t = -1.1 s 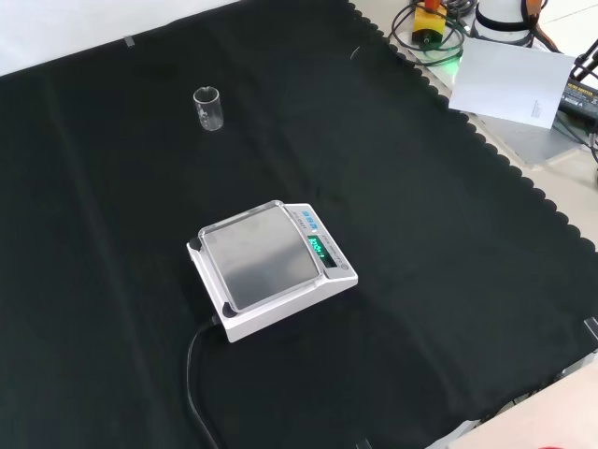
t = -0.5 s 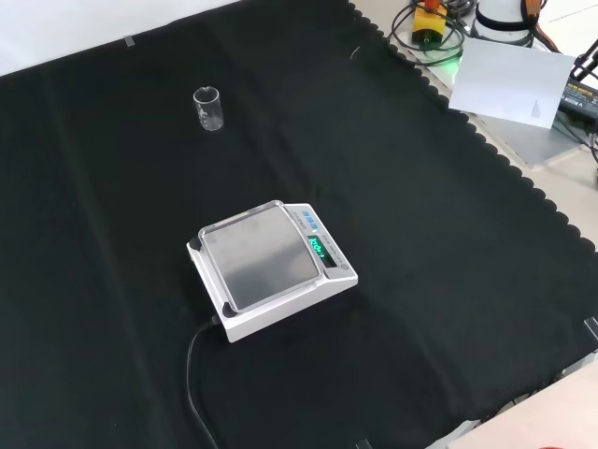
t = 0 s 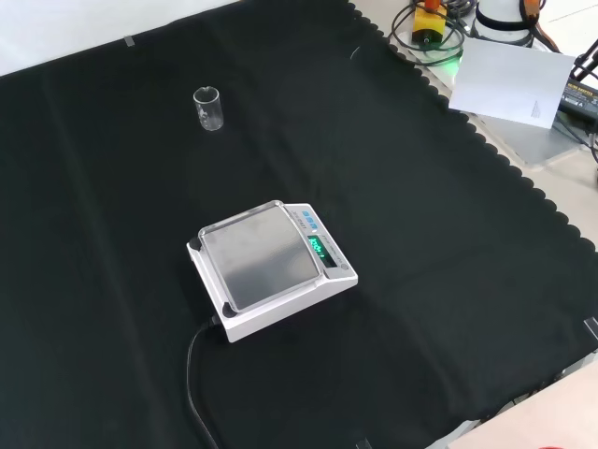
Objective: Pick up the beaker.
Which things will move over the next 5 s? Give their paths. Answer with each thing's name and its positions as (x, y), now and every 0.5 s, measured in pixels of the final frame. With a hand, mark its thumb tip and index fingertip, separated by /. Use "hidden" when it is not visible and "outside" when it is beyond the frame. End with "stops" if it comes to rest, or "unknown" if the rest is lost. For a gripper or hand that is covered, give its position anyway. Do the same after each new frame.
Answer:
white multi-fingered robot hand: outside outside outside (227, 12)/(268, 28) (215, 30)/(255, 48) (198, 54)/(238, 68) (182, 63)/(221, 75) (175, 70)/(221, 83) (172, 81)/(231, 96) (176, 90)/(234, 104) (177, 102)/(234, 112)

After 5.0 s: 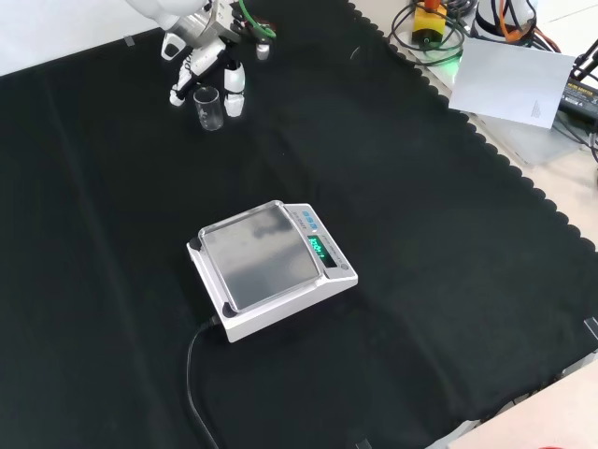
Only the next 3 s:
small clear glass beaker: (208, 109) (208, 109) (210, 109) (208, 108) (206, 103) (206, 89) (202, 63)
white multi-fingered robot hand: (177, 102)/(234, 112) (185, 106)/(228, 108) (193, 109)/(225, 110) (190, 109)/(223, 112) (188, 104)/(221, 106) (187, 90)/(221, 90) (182, 63)/(220, 64)

